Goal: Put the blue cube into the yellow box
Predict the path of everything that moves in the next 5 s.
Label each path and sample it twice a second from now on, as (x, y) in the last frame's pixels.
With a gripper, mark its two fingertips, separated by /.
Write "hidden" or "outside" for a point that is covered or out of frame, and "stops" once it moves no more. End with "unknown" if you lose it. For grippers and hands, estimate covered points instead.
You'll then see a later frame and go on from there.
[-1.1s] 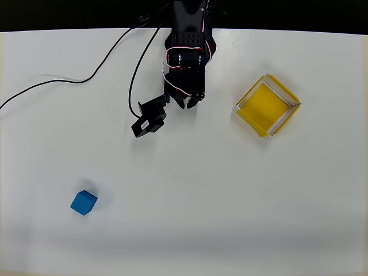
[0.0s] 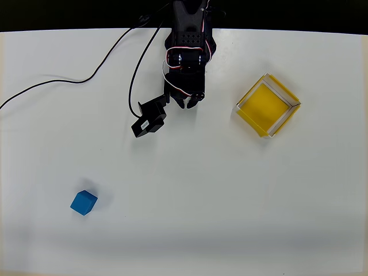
blue cube: (84, 202) (84, 202) (84, 202) (84, 202) (84, 202) (84, 202) (84, 202) (83, 202) (88, 202) (129, 204) (206, 193)
gripper: (184, 107)/(184, 107) (183, 107)/(183, 107) (166, 127)/(176, 130) (114, 161)/(135, 176) (71, 173)/(96, 200) (63, 186)/(88, 212) (71, 198)/(96, 222) (72, 201)/(88, 215) (73, 201)/(84, 210) (117, 211)/(131, 218) (202, 203)/(220, 202)

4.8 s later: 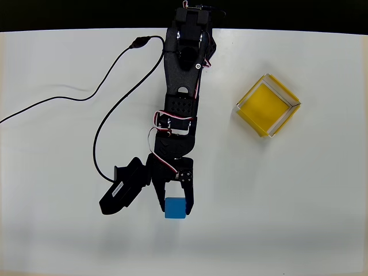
blue cube: (175, 208) (251, 171) (259, 149) (268, 128) (274, 110) (271, 109) (267, 108) stops
gripper: (167, 212)/(185, 215) (244, 182)/(261, 176) (283, 139)/(296, 128) (273, 123)/(285, 113) (269, 117)/(283, 107) (274, 124)/(291, 110) (236, 167)/(236, 167) (176, 147)/(176, 147) (180, 119)/(180, 119) (181, 107)/(181, 107) (181, 108)/(181, 108)

